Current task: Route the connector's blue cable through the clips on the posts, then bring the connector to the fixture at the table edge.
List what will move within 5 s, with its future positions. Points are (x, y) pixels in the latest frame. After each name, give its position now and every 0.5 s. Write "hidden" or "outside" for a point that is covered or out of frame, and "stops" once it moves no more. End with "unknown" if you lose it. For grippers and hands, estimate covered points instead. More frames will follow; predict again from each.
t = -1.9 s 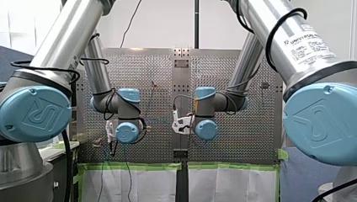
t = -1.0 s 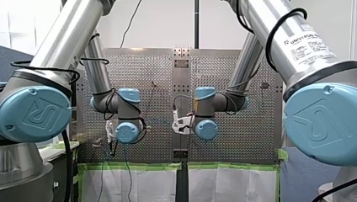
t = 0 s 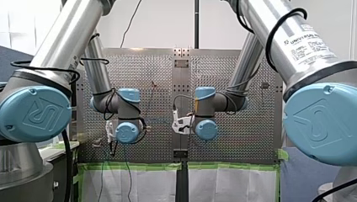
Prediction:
blue cable with connector: (127, 155) (127, 155) (127, 155) (127, 155) (127, 155) (127, 155) (128, 154) (129, 154) (128, 150) (128, 143) (130, 137)
robot's left gripper: (140, 123) (140, 123) (140, 123) (140, 123) (140, 123) (140, 123) (141, 119) (139, 123) (140, 116) (134, 104) (134, 89)
robot's right gripper: (191, 119) (191, 119) (191, 119) (191, 119) (191, 119) (192, 124) (196, 125) (197, 128) (193, 118) (191, 95) (195, 81)

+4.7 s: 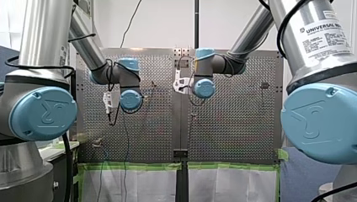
blue cable with connector: (128, 140) (131, 135) (135, 134) (133, 133) (132, 133) (131, 133) (129, 133) (127, 132) (129, 132) (133, 132) (135, 132)
robot's left gripper: (134, 96) (136, 85) (140, 87) (139, 85) (138, 85) (137, 88) stops
robot's right gripper: (192, 85) (196, 80) (199, 77) (200, 80) (198, 81) (199, 81) (199, 80) (201, 83) (204, 81) (207, 80) (213, 77)

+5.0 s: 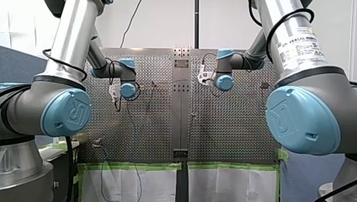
blue cable with connector: (135, 132) (137, 132) (136, 132) (136, 132) (139, 132) (142, 132) (144, 132) stops
robot's left gripper: (134, 86) (135, 87) (135, 89) (139, 88) (142, 90) (146, 91) (146, 83) (147, 84) (148, 85) (148, 85) (155, 81)

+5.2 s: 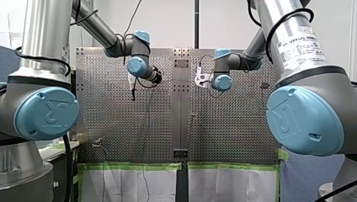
robot's left gripper: (158, 78) (168, 81) (171, 83) (166, 82) (166, 87) (167, 84) (164, 84) (165, 84) (165, 83) (166, 84) (169, 88)

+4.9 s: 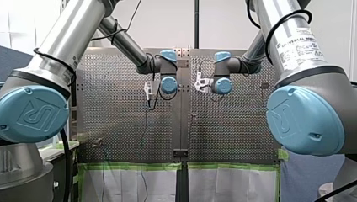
robot's left gripper: (168, 87) (171, 92) (173, 99) (176, 109) (177, 114) (179, 117) (181, 115) (182, 117) (181, 115) stops
robot's right gripper: (210, 87) (212, 93) (214, 98) (219, 104) (223, 111) (225, 119) (227, 119) (231, 118) (233, 118) stops

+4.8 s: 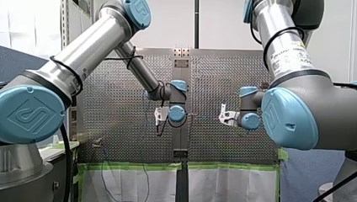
robot's left gripper: (179, 114) (179, 119) (182, 114) (181, 114) (180, 117) (179, 115) (179, 115) (181, 117) (190, 117) stops
robot's right gripper: (233, 117) (233, 117) (235, 117) (238, 115) (238, 115) (241, 113) stops

